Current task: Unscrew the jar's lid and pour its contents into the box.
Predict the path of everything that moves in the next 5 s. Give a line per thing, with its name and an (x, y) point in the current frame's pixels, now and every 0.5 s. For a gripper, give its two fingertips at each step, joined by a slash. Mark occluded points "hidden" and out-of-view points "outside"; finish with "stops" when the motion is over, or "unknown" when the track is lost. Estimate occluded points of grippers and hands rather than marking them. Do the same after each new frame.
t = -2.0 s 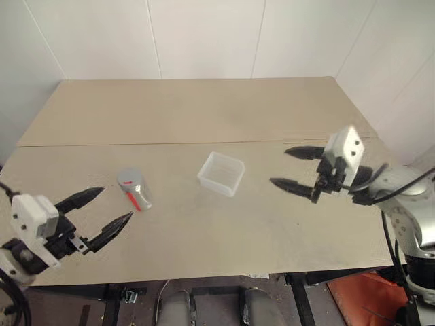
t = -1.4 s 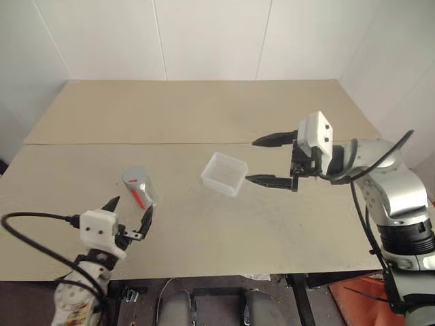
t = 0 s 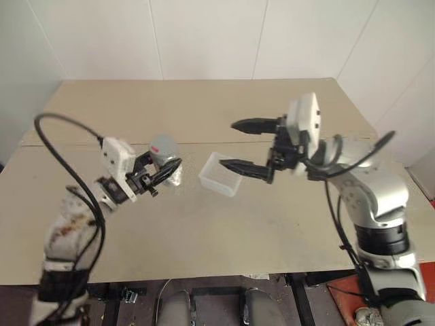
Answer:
silver jar with red stripe: (168, 165) (188, 156) (187, 153) (187, 152) (190, 161) (181, 166) (186, 158) (176, 159) (171, 161) (180, 160) (183, 161)
gray lid with red mark: (163, 146) (185, 133) (184, 130) (184, 128) (187, 136) (176, 144) (180, 137) (170, 137) (166, 137) (174, 137) (178, 138)
left gripper: (167, 149)/(181, 160) (192, 140)/(201, 157) (191, 137)/(200, 154) (191, 136)/(200, 154) (193, 143)/(202, 164) (186, 149)/(194, 169) (189, 141)/(199, 161) (180, 142)/(189, 161) (177, 144)/(184, 163) (184, 144)/(192, 162) (187, 145)/(194, 163)
right gripper: (230, 126)/(219, 162) (188, 109)/(175, 139) (182, 113)/(170, 140) (176, 118)/(170, 144) (175, 121)/(183, 152) (185, 109)/(179, 147) (170, 119)/(156, 154) (179, 116)/(167, 152) (200, 102)/(185, 135) (171, 106)/(158, 145) (158, 110)/(143, 144)

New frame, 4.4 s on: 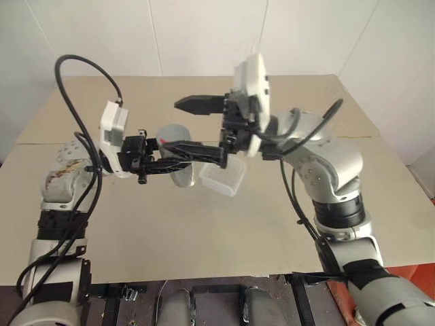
silver jar with red stripe: (179, 160) (184, 161) (182, 160) (173, 155) (170, 156) (178, 156) (179, 157) (168, 157) (175, 159) (180, 156) (179, 156)
gray lid with red mark: (173, 137) (178, 138) (177, 138) (167, 132) (164, 134) (173, 133) (174, 134) (162, 134) (170, 136) (175, 133) (175, 132)
left gripper: (184, 143)/(192, 162) (187, 145)/(194, 163) (186, 144)/(194, 163) (177, 138)/(185, 157) (175, 140)/(184, 159) (181, 140)/(190, 159) (182, 141)/(190, 160) (172, 140)/(181, 160) (180, 143)/(188, 161) (184, 141)/(192, 159) (183, 140)/(191, 158)
right gripper: (174, 105)/(162, 145) (158, 110)/(143, 145) (160, 109)/(144, 143) (184, 114)/(169, 147) (204, 105)/(189, 136) (173, 106)/(157, 138) (169, 110)/(150, 142) (218, 105)/(199, 131) (195, 110)/(177, 143) (163, 115)/(144, 146) (175, 114)/(156, 145)

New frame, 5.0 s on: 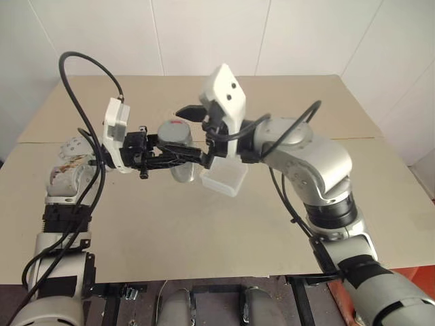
silver jar with red stripe: (179, 156) (180, 157) (180, 157) (183, 158) (182, 158) (182, 158) (182, 158) (181, 157) (179, 155) (178, 143) (207, 115)
gray lid with red mark: (175, 132) (174, 133) (175, 134) (177, 135) (177, 135) (177, 136) (177, 136) (176, 134) (220, 143) (289, 185) (287, 192)
left gripper: (183, 140)/(191, 158) (183, 141)/(191, 159) (184, 142)/(192, 160) (186, 141)/(194, 160) (186, 142)/(194, 160) (186, 142)/(194, 160) (186, 142)/(194, 160) (184, 141)/(193, 160) (182, 140)/(192, 159) (179, 129)/(192, 147) (209, 113)/(218, 104)
right gripper: (175, 114)/(156, 145) (183, 117)/(166, 150) (187, 120)/(170, 153) (182, 118)/(165, 152) (177, 119)/(159, 151) (173, 119)/(154, 149) (170, 118)/(152, 149) (166, 119)/(151, 143) (214, 131)/(198, 147) (287, 174)/(271, 181) (276, 160)/(261, 177)

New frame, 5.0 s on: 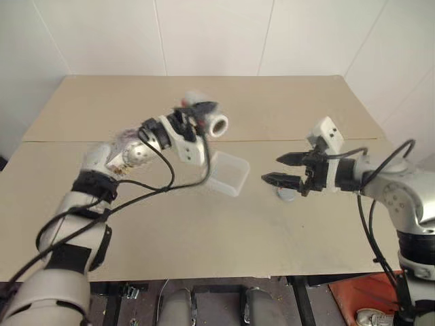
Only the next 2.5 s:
silver jar with red stripe: (207, 115) (227, 131) (209, 124) (180, 132) (176, 155) (177, 160)
left gripper: (209, 113)/(218, 104) (235, 138)/(240, 139) (212, 122)/(222, 129) (175, 119)/(191, 131) (167, 145)/(190, 152) (167, 151)/(195, 163)
right gripper: (276, 160)/(261, 177) (258, 151)/(245, 170) (257, 148)/(243, 169) (253, 140)/(238, 165) stops

